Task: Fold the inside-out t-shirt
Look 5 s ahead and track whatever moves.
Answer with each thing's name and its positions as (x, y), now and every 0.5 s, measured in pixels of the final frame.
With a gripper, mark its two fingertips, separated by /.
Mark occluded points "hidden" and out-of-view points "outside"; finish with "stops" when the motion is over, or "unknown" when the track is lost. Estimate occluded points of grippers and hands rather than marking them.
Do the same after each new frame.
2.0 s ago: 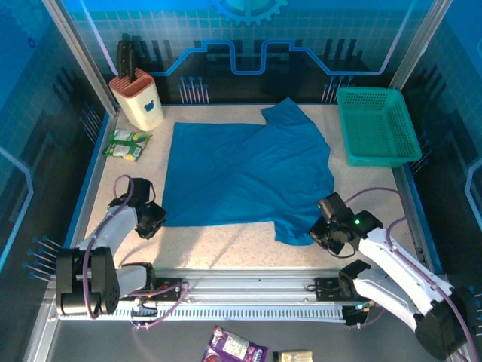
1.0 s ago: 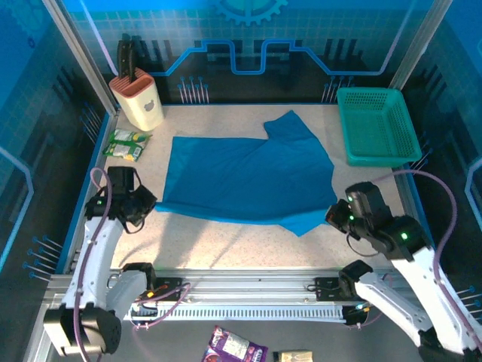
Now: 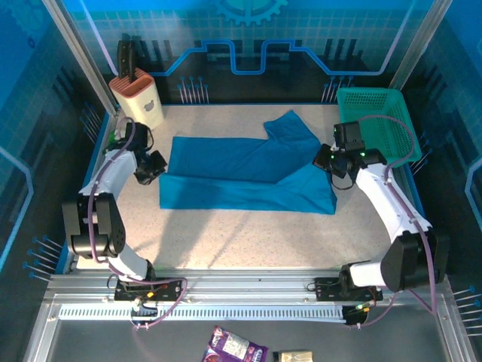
blue t-shirt: (253, 170) (253, 170) (253, 170) (252, 172) (252, 176) (254, 181) (255, 182) (255, 182) (255, 182) (255, 187) (256, 192)
robot's left gripper: (160, 173)/(160, 173) (162, 176)/(167, 173) (175, 181)/(180, 179) (179, 209)/(181, 208) (174, 221)/(176, 219) (173, 208)/(176, 205) (174, 210)/(177, 207) (173, 209)/(176, 206) (181, 211)/(183, 209) (177, 221)/(180, 219) (181, 194)/(183, 192)
robot's right gripper: (319, 161)/(319, 161) (312, 161)/(313, 161) (307, 155)/(320, 161) (305, 193)/(322, 204) (313, 209)/(330, 222) (284, 198)/(298, 207) (277, 183)/(290, 194) (271, 165)/(283, 174) (296, 176)/(309, 186) (305, 188)/(319, 199) (288, 180)/(301, 189)

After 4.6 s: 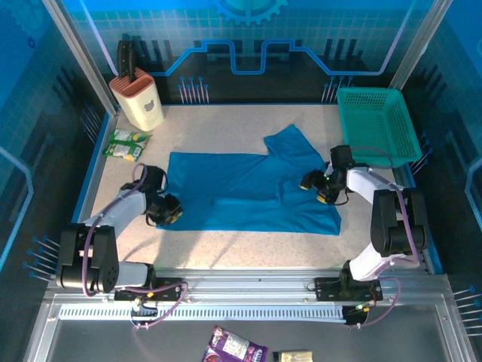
robot's left gripper: (177, 217)/(180, 214) (180, 196)/(181, 195) (174, 203)/(176, 202) (170, 154)/(175, 153) (175, 155)/(180, 154) (175, 157)/(179, 156) (176, 157)/(177, 157) (176, 157)/(176, 157) (176, 157)/(176, 157) (176, 152)/(176, 152) (170, 138)/(170, 138)
robot's right gripper: (303, 187)/(317, 197) (291, 183)/(304, 192) (297, 189)/(310, 198) (302, 160)/(316, 164) (302, 157)/(316, 160) (302, 156)/(316, 159) (298, 151)/(312, 153) (300, 135)/(311, 134) (298, 139)/(304, 138) (301, 130)/(302, 130) (307, 106)/(308, 106)

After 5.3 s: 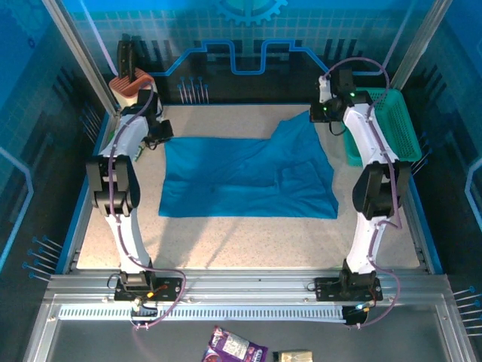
blue t-shirt: (255, 174) (253, 183) (251, 192) stops
robot's left gripper: (165, 140)/(165, 140) (163, 160)/(164, 159) (161, 178)/(161, 178) (158, 177)/(158, 177) (156, 201)/(162, 196) (169, 180)/(174, 177) (170, 194)/(173, 192) (168, 191)/(171, 189) (167, 188)/(170, 186) (187, 184)/(190, 183) (259, 197)/(264, 197)
robot's right gripper: (312, 116)/(313, 116) (319, 146)/(320, 146) (323, 179)/(323, 179) (327, 177)/(328, 178) (325, 204)/(332, 207) (296, 184)/(306, 186) (293, 194)/(304, 195) (285, 181)/(295, 180) (285, 187)/(285, 187) (281, 201)/(291, 202) (313, 208)/(322, 211)

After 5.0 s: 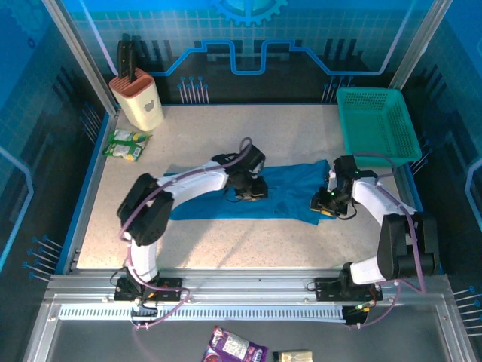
robot's left gripper: (259, 197)/(264, 196) (272, 202)/(278, 201) (270, 203)/(273, 203) (274, 193)/(275, 193) (273, 200)/(273, 200) (262, 197)/(268, 197) (206, 189)/(210, 188) (200, 191)/(204, 190) (200, 192)/(204, 191) (198, 190)/(202, 189) (181, 196)/(184, 195)
robot's right gripper: (313, 208)/(322, 211) (314, 205)/(321, 207) (316, 201)/(317, 202) (321, 190)/(321, 190) (324, 195)/(324, 195) (325, 195)/(334, 198) (312, 184)/(323, 186) (322, 184)/(334, 186) (322, 188)/(331, 189) (327, 189)/(327, 189) (344, 177)/(344, 177)

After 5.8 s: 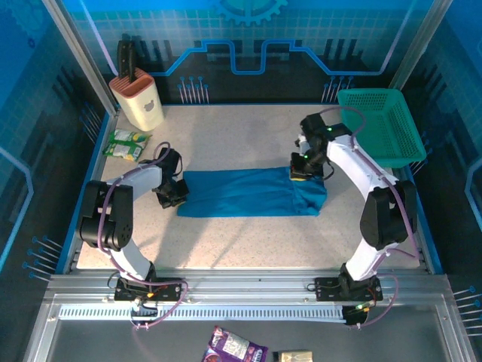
blue t-shirt: (253, 193) (239, 193) (224, 192) (221, 192) (221, 193) (223, 198) (229, 212) stops
robot's left gripper: (181, 202)/(182, 202) (182, 202)/(182, 202) (183, 201)/(183, 201) (168, 191)/(172, 188) (207, 198)/(211, 197) (191, 200)/(194, 199) (206, 184)/(209, 184) (206, 169)/(211, 168) (198, 200)/(202, 199) (195, 196)/(199, 195) (187, 193)/(194, 190)
robot's right gripper: (293, 178)/(294, 178) (224, 178)/(225, 178) (189, 174)/(189, 174) (188, 162)/(198, 165) (225, 162)/(235, 165) (246, 187)/(255, 189) (242, 237)/(252, 238) (252, 185)/(260, 188) (254, 181)/(257, 181) (256, 183)/(264, 185) (247, 190)/(257, 193)

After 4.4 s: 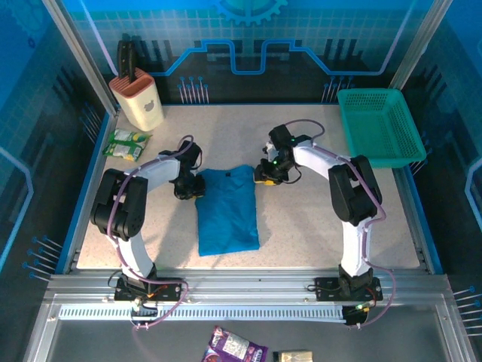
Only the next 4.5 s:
blue t-shirt: (227, 210) (227, 210) (227, 210) (227, 210) (228, 211) (229, 212) (232, 206) (238, 168) (243, 143) (240, 188)
robot's left gripper: (196, 197)/(200, 196) (186, 193)/(194, 190) (194, 197)/(201, 194) (195, 197)/(200, 194) (201, 197)/(206, 195) (202, 197)/(205, 195) (205, 194)/(205, 194) (211, 144)/(211, 144) (212, 138)/(212, 138) (208, 178)/(208, 178)
robot's right gripper: (256, 182)/(264, 184) (247, 188)/(257, 191) (246, 189)/(257, 193) (246, 190)/(257, 193) (246, 190)/(257, 193) (247, 191)/(257, 194) (253, 193)/(254, 193) (257, 151)/(258, 151) (265, 141)/(265, 141) (254, 188)/(254, 188)

